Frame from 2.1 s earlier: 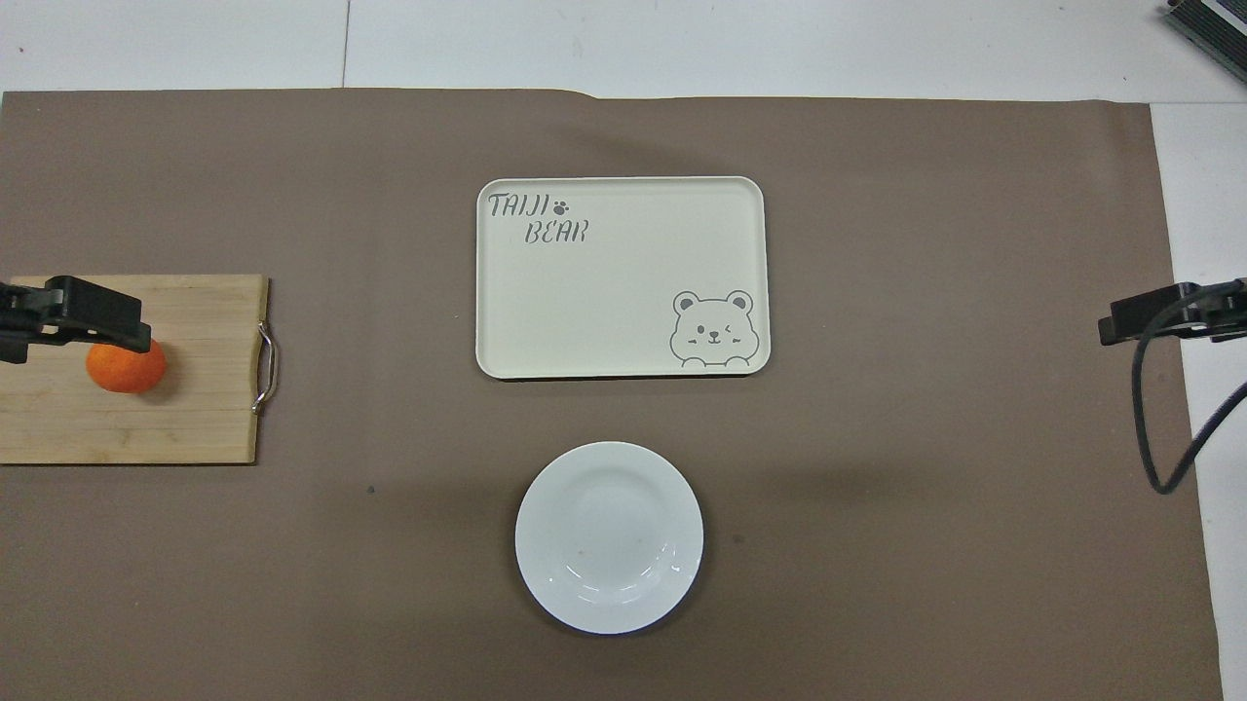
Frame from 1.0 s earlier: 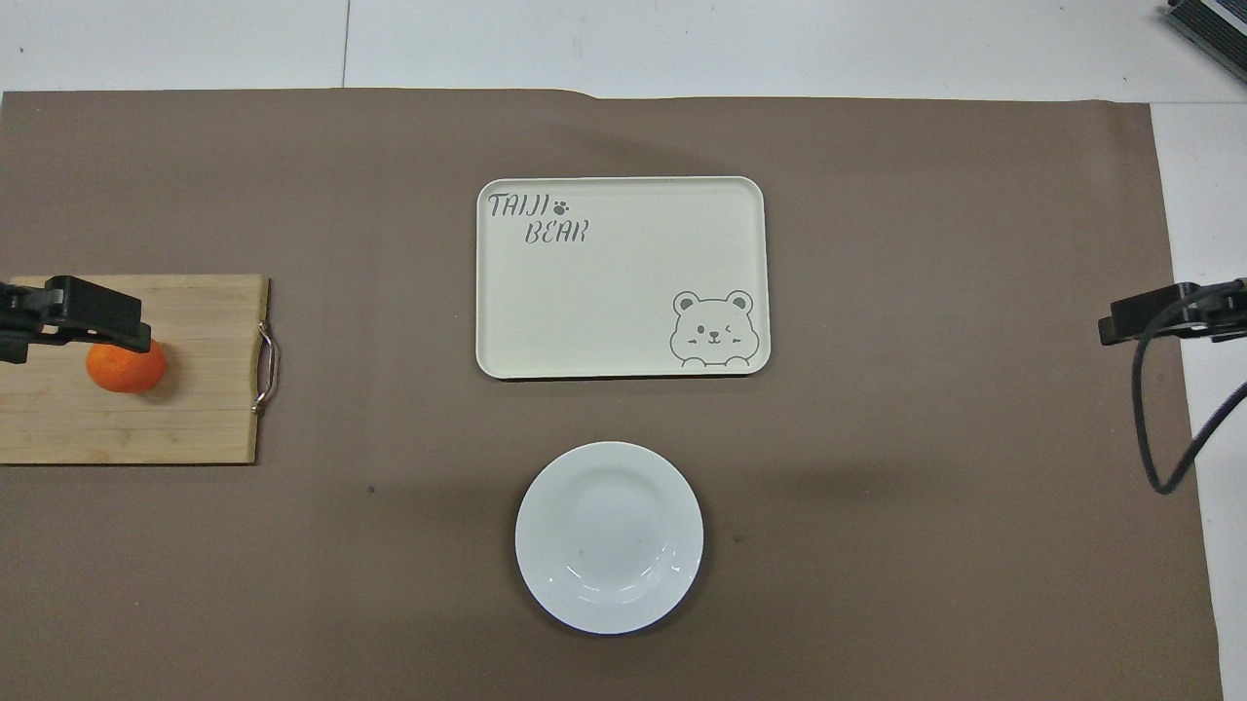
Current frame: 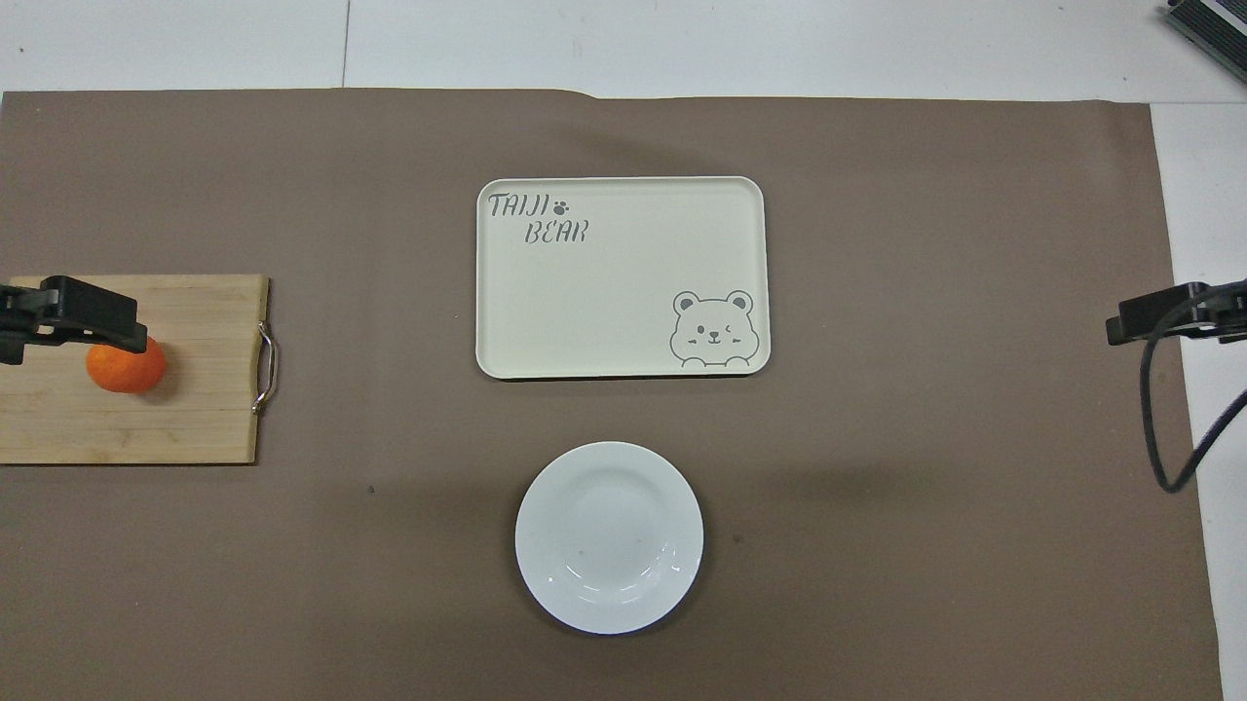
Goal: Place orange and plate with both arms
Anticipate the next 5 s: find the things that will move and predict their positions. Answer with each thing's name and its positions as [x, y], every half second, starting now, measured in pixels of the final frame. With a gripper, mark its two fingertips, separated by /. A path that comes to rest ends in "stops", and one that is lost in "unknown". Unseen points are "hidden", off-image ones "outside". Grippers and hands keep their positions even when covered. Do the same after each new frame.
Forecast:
robot's left gripper: [140, 341]/[24, 352] [140, 342]/[24, 354] [149, 347]/[33, 358] [151, 335]/[46, 349] [99, 310]/[3, 326] [118, 334]/[31, 346] [146, 348]/[68, 360] [152, 344]/[77, 356] [157, 350]/[83, 362] [155, 359]/[94, 369] [151, 365]/[81, 366]

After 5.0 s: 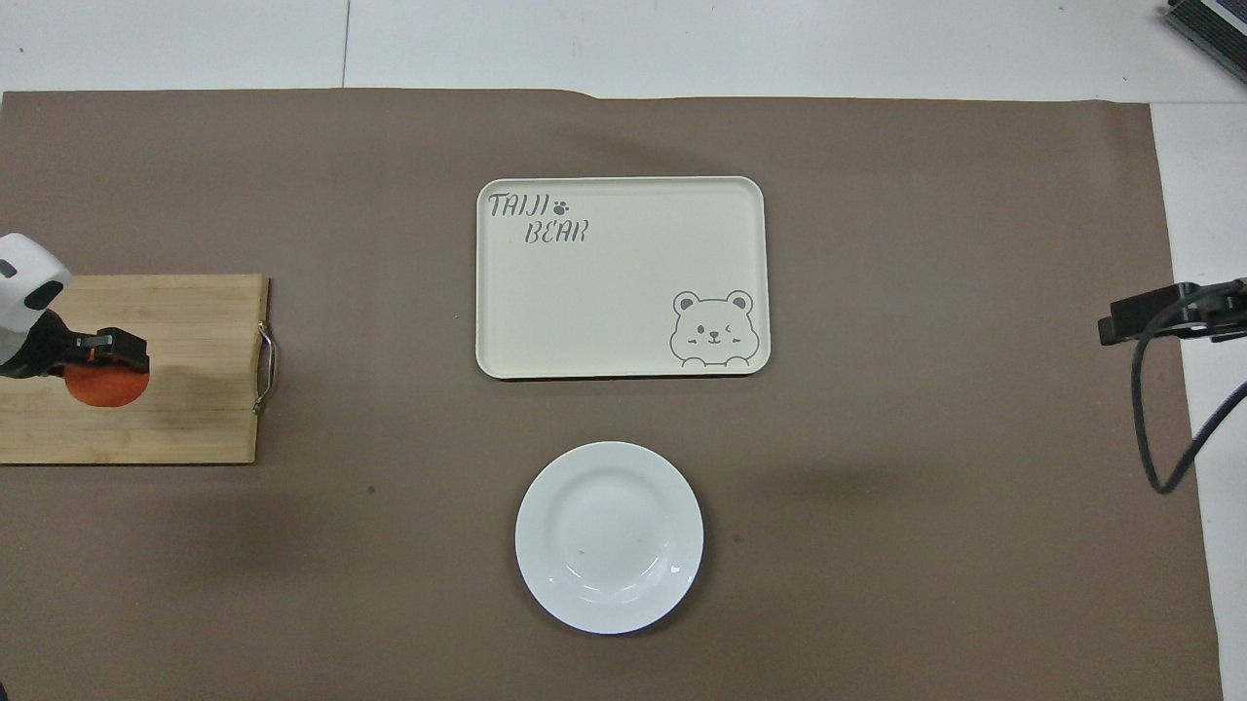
orange: [107, 374] [273, 406] [451, 469] [522, 501] [592, 510] [604, 497] [591, 553] [590, 567] [570, 534] stops
robot's left gripper: [153, 365]/[83, 366] [320, 405]/[253, 388] [499, 464]/[433, 440] [613, 524]/[552, 499] [635, 492]/[576, 470] [626, 489]/[570, 470] [620, 507]/[555, 487] [617, 503]/[544, 483] [485, 404]/[400, 405] [369, 349]/[275, 355] [271, 328]/[172, 328]
robot's right gripper: [1213, 331]/[1109, 332] [1213, 331]/[1109, 332] [1213, 331]/[1109, 332] [1211, 332]/[1107, 333] [1196, 364]/[1095, 366] [1150, 380]/[1055, 384] [1073, 404]/[992, 406] [969, 447]/[908, 448] [853, 469]/[804, 473] [762, 487]/[714, 485] [727, 511]/[677, 507]

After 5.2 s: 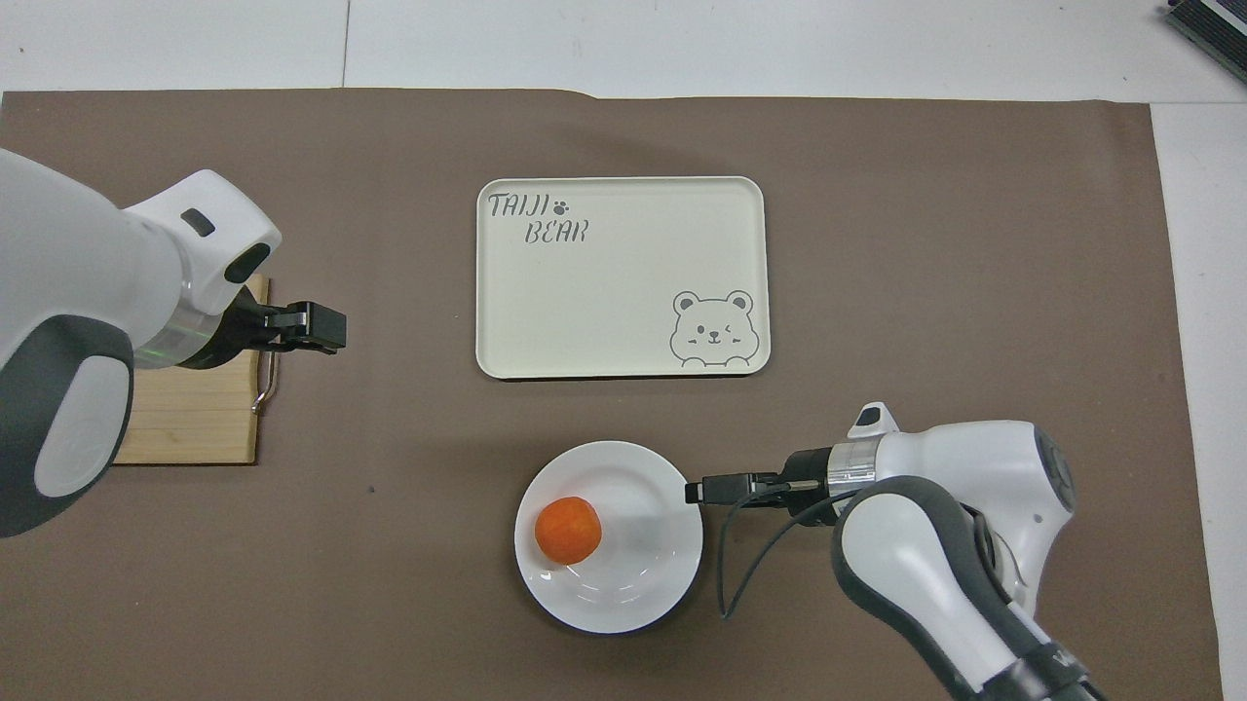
orange: [567, 530] [567, 530] [556, 528] [552, 526] [557, 502] [567, 448] [587, 294] [588, 248] stops
white round plate: [610, 537] [610, 537] [599, 537] [593, 536] [599, 513] [610, 460] [629, 311] [628, 267] stops
robot's left gripper: [237, 315]/[137, 318] [196, 313]/[93, 321] [161, 316]/[56, 320] [183, 315]/[72, 309] [191, 319]/[81, 311] [178, 335]/[67, 329] [163, 332]/[49, 327] stops
robot's right gripper: [720, 518]/[670, 512] [703, 534]/[660, 526] [669, 544]/[643, 541] [651, 544]/[647, 544] [662, 514]/[657, 513] [671, 437]/[667, 436] [696, 329]/[692, 327] [682, 297]/[678, 295] [696, 278]/[678, 266] [777, 249]/[726, 229] [927, 240]/[857, 237]

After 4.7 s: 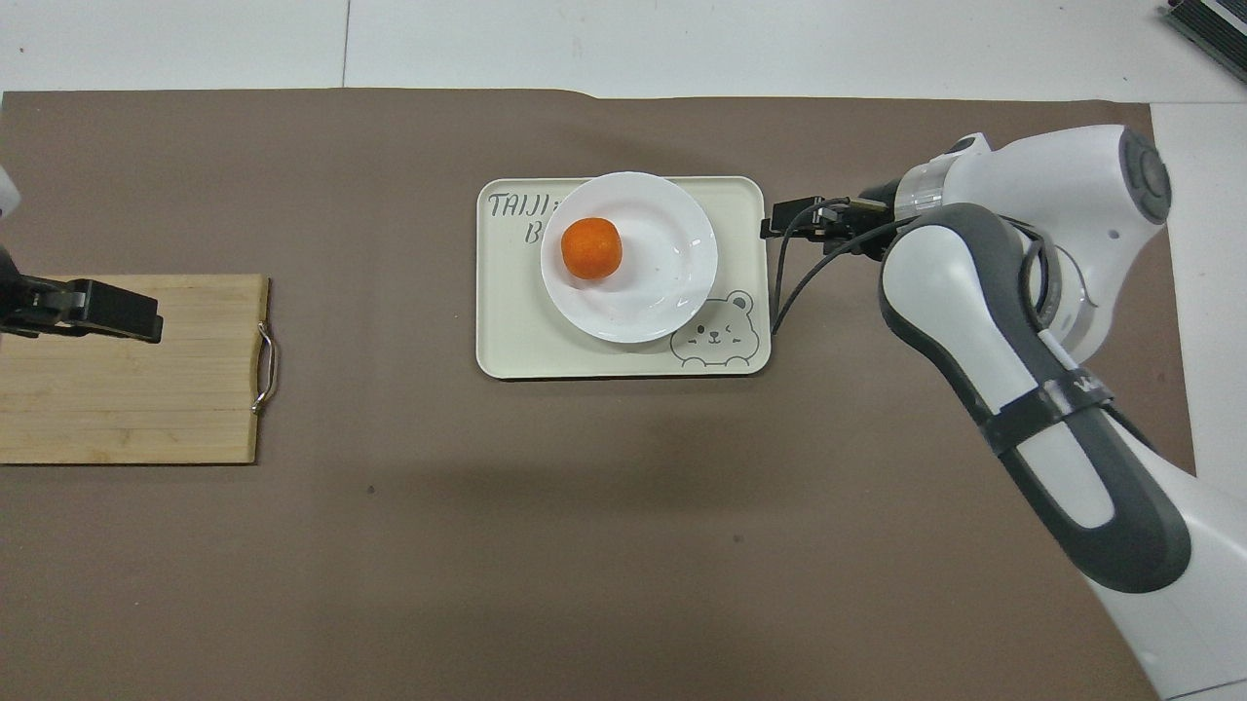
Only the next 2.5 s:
robot's right gripper: [826, 245]/[769, 230] [1000, 238]/[919, 247] [1161, 268]/[1062, 272] [1202, 301]/[1095, 301] [1195, 314]/[1088, 314] [1193, 328]/[1086, 328]

